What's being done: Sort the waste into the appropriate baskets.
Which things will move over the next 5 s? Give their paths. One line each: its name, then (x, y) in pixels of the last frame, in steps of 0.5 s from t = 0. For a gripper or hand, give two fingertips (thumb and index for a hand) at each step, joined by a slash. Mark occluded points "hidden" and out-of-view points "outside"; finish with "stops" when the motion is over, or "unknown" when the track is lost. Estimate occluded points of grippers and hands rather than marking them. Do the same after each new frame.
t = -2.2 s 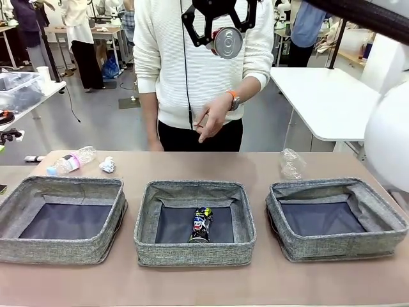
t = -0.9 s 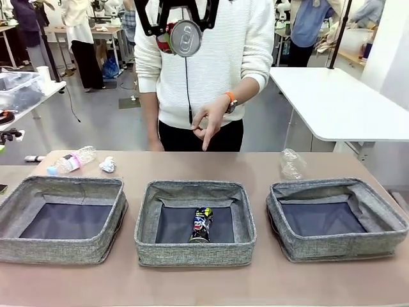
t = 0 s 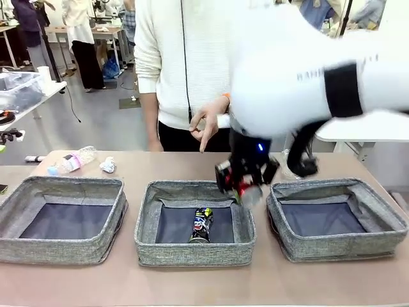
crushed red soda can: (247, 194) (239, 203) (234, 209) (232, 229) (220, 231) stops
hand on the left: (162, 157)/(157, 168) (162, 157)/(157, 168) (162, 157)/(157, 168) (161, 157)/(156, 168) (158, 158)/(153, 168) (149, 159)/(144, 169) (144, 160)/(140, 170) (146, 160)/(141, 170) (153, 158)/(148, 168) (160, 150)/(156, 159) (151, 134)/(141, 143)
hand on the right: (190, 130)/(201, 152) (191, 130)/(202, 152) (191, 129)/(202, 152) (193, 129)/(204, 151) (200, 133)/(210, 153) (220, 151)/(224, 163) (222, 159)/(226, 170) (220, 158)/(224, 169) (222, 157)/(226, 168) (226, 158)/(230, 170) (226, 159)/(230, 170)
robot's right gripper: (247, 200)/(236, 201) (239, 209)/(229, 209) (243, 205)/(212, 203) (241, 205)/(213, 203) (238, 197)/(206, 190) (239, 167)/(222, 138) (328, 163)/(324, 127) (369, 191)/(362, 156) (363, 189)/(355, 154) stops

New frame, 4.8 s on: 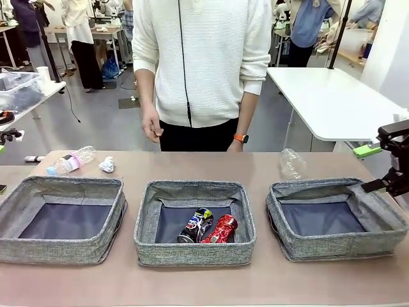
hand on the left: (159, 134)/(157, 142) (139, 133)/(118, 143) (140, 134)/(118, 145) (141, 134)/(118, 145) (141, 135)/(119, 146) (141, 136)/(119, 147) (141, 136)/(120, 147) (141, 137)/(121, 146) stops
robot's left gripper: outside/(3, 190) outside/(3, 190) outside/(3, 190) (61, 139)/(49, 158) (99, 142)/(78, 150) (105, 134)/(76, 141) (105, 150)/(75, 152) (116, 156)/(89, 157) (124, 165)/(98, 167) (125, 163)/(100, 166) (115, 167)/(111, 167)

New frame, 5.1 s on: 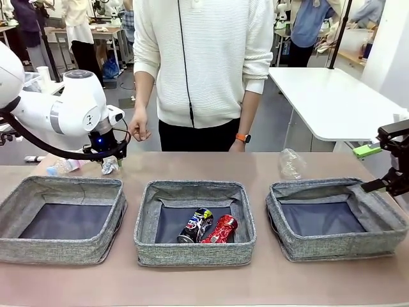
crumpled white paper: (109, 166) (107, 166) (81, 160) (54, 155) (56, 137) (99, 98) (142, 60) (172, 37) (184, 40) stops
hand on the left: (143, 138)/(124, 148) (143, 138)/(123, 148) (145, 145)/(131, 155) (146, 151)/(138, 162) (147, 156)/(142, 166) (146, 157)/(141, 167) (145, 158)/(140, 168) (149, 159)/(144, 169) (160, 159)/(155, 169) stops
hand on the right: (228, 159)/(232, 169) (228, 159)/(231, 169) (223, 158)/(226, 169) (218, 158)/(222, 169) (215, 157)/(218, 169) (214, 158)/(218, 169) (214, 158)/(218, 169) (218, 158)/(222, 170) (228, 159)/(231, 170) (229, 159)/(233, 169) (226, 140)/(228, 145)
robot's left gripper: (120, 166)/(104, 167) (112, 166)/(109, 167) (109, 165)/(107, 165) (73, 129)/(70, 129) (51, 154)/(48, 155) (96, 141)/(93, 142) (166, 71)/(162, 72) (190, 46)/(186, 47) (197, 47)/(193, 48) stops

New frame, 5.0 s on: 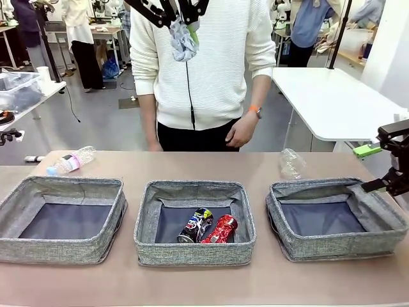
crumpled white paper: (184, 40) (184, 40) (184, 40) (230, 97) (286, 161) (327, 188) (330, 185) (315, 204) (291, 230) stops
hand on the left: (162, 158)/(157, 168) (162, 158)/(157, 168) (162, 157)/(157, 168) (162, 157)/(157, 168) (162, 157)/(157, 168) (161, 157)/(156, 168) (162, 157)/(156, 168) (161, 157)/(156, 168) (158, 157)/(153, 168) (152, 158)/(148, 168) (148, 158)/(144, 168)
hand on the right: (226, 140)/(228, 145) (247, 141)/(260, 151) (267, 142)/(293, 157) (275, 141)/(303, 158) (278, 140)/(306, 158) (276, 141)/(305, 158) (277, 140)/(305, 158) (277, 139)/(305, 157) (265, 138)/(286, 152) (235, 133)/(241, 140) (222, 136)/(223, 141)
robot's left gripper: (196, 47)/(192, 48) (196, 47)/(192, 48) (196, 47)/(192, 48) (212, 70)/(208, 71) (302, 160)/(298, 161) (342, 190)/(339, 191) (343, 179)/(336, 180) (346, 170)/(326, 173) (358, 164)/(317, 171) (325, 140)/(283, 150) (168, 93)/(141, 124)
robot's right gripper: (363, 188)/(355, 154) (363, 188)/(355, 154) (363, 188)/(355, 154) (382, 194)/(374, 159) outside outside outside outside outside outside (381, 168)/(380, 129)

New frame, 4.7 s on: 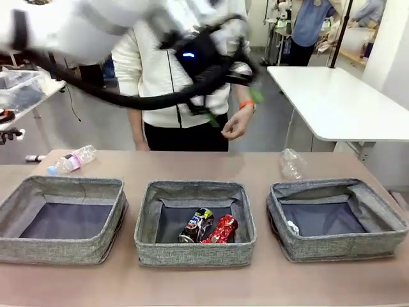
hand on the left: (150, 158)/(146, 168) (147, 158)/(143, 169) (144, 159)/(139, 169) (141, 159)/(136, 169) (147, 159)/(143, 169) (152, 159)/(147, 169) stops
hand on the right: (223, 132)/(223, 135) (221, 139)/(223, 145) (220, 147)/(223, 155) (218, 154)/(222, 166) (222, 153)/(227, 165) (236, 144)/(247, 154) (255, 132)/(273, 142) (261, 130)/(283, 143) stops
robot's left gripper: (271, 109)/(233, 127) (117, 103)/(95, 138) outside/(11, 137) stops
robot's right gripper: outside (356, 165)/(354, 126) (356, 155)/(357, 114) (353, 156)/(354, 115) (354, 158)/(354, 117) (354, 158)/(354, 117) (354, 158)/(354, 117) (353, 162)/(345, 126) (354, 165)/(326, 146) (339, 159)/(312, 146) (318, 155)/(295, 151)

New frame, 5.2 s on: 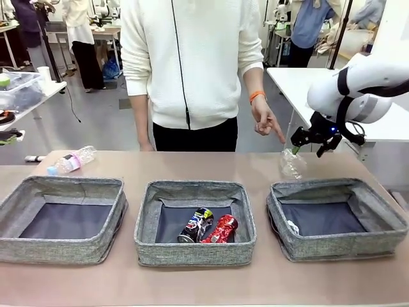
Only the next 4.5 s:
clear plastic cup: (292, 165) (292, 165) (292, 165) (291, 165) (291, 165) (294, 164) (309, 153) (327, 128) (314, 133) (258, 73)
hand on the left: (155, 159)/(150, 169) (155, 159)/(150, 169) (156, 159)/(151, 169) (156, 159)/(151, 169) (156, 159)/(151, 169) (157, 159)/(151, 169) (157, 159)/(151, 169) (150, 159)/(146, 169) (142, 160)/(137, 170) (139, 159)/(134, 169)
hand on the right: (261, 129)/(284, 143) (261, 129)/(283, 143) (260, 129)/(282, 143) (260, 130)/(282, 144) (260, 130)/(282, 145) (261, 130)/(283, 145) (261, 130)/(279, 143) (231, 153)/(237, 164) (220, 154)/(226, 166) (219, 154)/(224, 166)
robot's right gripper: (316, 156)/(293, 153) (311, 162)/(288, 156) (303, 166)/(282, 158) (295, 168)/(285, 164) (296, 166)/(285, 162) (293, 165)/(293, 164) (307, 152)/(307, 152) (328, 125)/(327, 125) (313, 133)/(312, 133) (254, 75)/(254, 75)

